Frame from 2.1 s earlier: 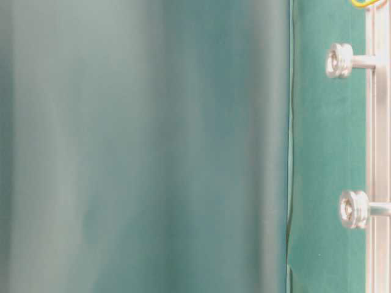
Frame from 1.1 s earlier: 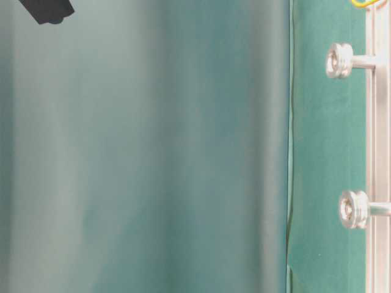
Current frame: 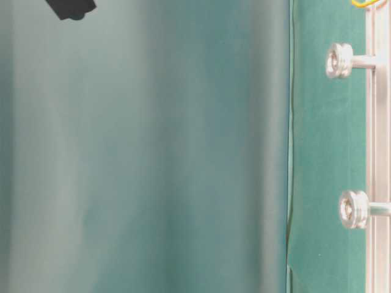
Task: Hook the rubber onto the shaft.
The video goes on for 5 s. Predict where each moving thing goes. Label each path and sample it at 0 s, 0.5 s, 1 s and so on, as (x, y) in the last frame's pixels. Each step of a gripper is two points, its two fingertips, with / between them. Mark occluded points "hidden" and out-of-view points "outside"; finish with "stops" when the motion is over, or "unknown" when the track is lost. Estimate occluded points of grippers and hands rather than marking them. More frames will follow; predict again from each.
orange rubber band: (365, 2) (365, 2) (365, 2) (365, 2) (365, 2) (365, 2) (365, 2) (356, 2) (307, 4) (285, 5) (280, 6)

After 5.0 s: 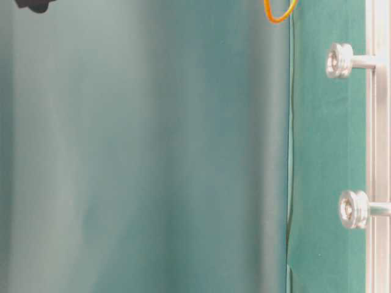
orange rubber band: (280, 6) (276, 18) (272, 46) (273, 55) (274, 57) (279, 57) (293, 60) (299, 61) (302, 63) (310, 61) (322, 53)
black robot gripper: outside outside (261, 13)/(263, 5) (260, 29)/(262, 20) (261, 31)/(263, 23) (268, 31)/(270, 22) (284, 35)/(286, 26) (291, 37)/(292, 28) (293, 38)/(295, 29) (304, 33)/(306, 24) (322, 21)/(324, 10)

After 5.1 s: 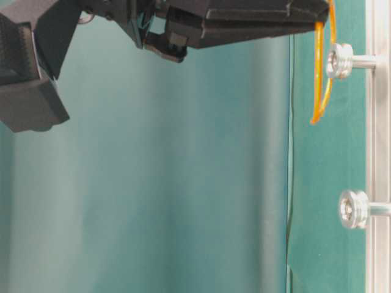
orange rubber band: (324, 52) (336, 34) (341, 27) (343, 27) (345, 31) (344, 36) (340, 41) (338, 48) (330, 81) (326, 104) (329, 123)
black robot gripper: (325, 18)/(327, 8) (341, 3)/(342, 0) (349, 0)/(350, 0) (352, 0)/(354, 0) (358, 3)/(359, 0) (360, 9)/(361, 2) (358, 14)/(360, 4) (352, 32)/(355, 22) (327, 122)/(329, 112) (315, 178)/(318, 169) (323, 210)/(324, 202)

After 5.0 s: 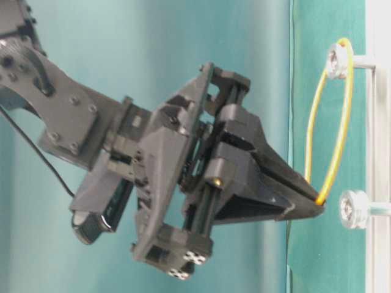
orange rubber band: (329, 123) (331, 134) (331, 140) (336, 140) (341, 140) (347, 142) (350, 142) (355, 137) (354, 135) stops
black robot gripper: (323, 211)/(324, 202) (329, 230)/(330, 222) (327, 242)/(329, 234) (339, 242)/(340, 233) (351, 242)/(352, 234) (364, 246)/(365, 238) (369, 245)/(370, 237) (382, 231)/(383, 222) (380, 198)/(381, 189) (375, 166)/(376, 158) (376, 151)/(377, 143)

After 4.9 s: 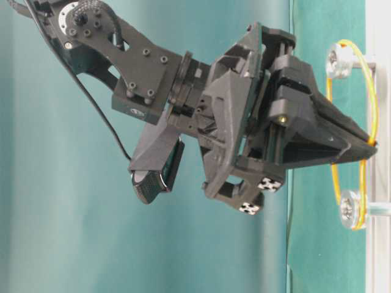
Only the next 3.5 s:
black robot gripper: (376, 151)/(377, 143) (376, 151)/(377, 143) (380, 173)/(370, 114) (365, 172)/(358, 114) (287, 163)/(293, 109) (216, 129)/(230, 83) (217, 120)/(223, 87) (218, 111)/(217, 90)

